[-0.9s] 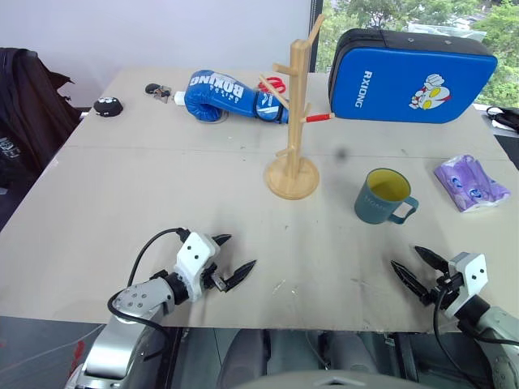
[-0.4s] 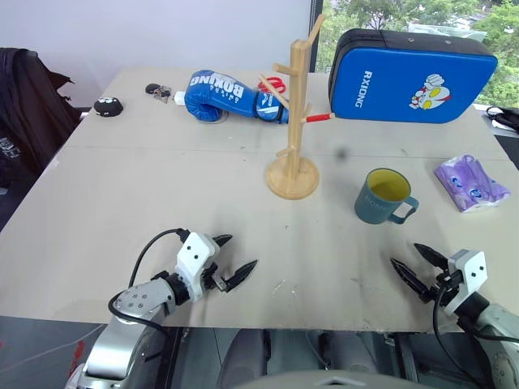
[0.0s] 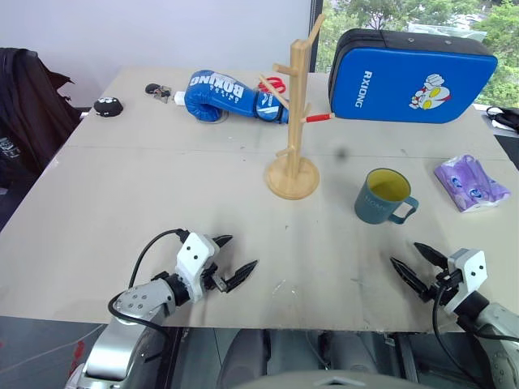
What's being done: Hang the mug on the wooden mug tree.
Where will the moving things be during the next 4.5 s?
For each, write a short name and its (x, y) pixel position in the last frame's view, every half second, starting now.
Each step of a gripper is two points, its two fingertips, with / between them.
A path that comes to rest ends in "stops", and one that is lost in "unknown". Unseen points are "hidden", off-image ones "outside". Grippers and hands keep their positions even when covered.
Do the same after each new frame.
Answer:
teal mug with yellow interior: (384, 196) (384, 196) (384, 196) (385, 194) (381, 179) (348, 135) (332, 135) (319, 142) (316, 147) (313, 149)
left gripper: (234, 236)/(259, 260) (276, 206)/(298, 243) (289, 200)/(311, 241) (289, 192)/(311, 234) (281, 177)/(307, 214) (254, 125)/(294, 152) (246, 134)/(287, 158) (245, 136)/(287, 159) (242, 162)/(279, 186) (230, 224)/(259, 247)
right gripper: (414, 242)/(390, 257) (431, 214)/(401, 220) (423, 207)/(392, 210) (411, 195)/(403, 199) (405, 161)/(400, 167) (352, 97)/(350, 103) (333, 98)/(332, 104) (318, 100)/(320, 117) (362, 93)/(356, 131) (392, 224)/(371, 246)

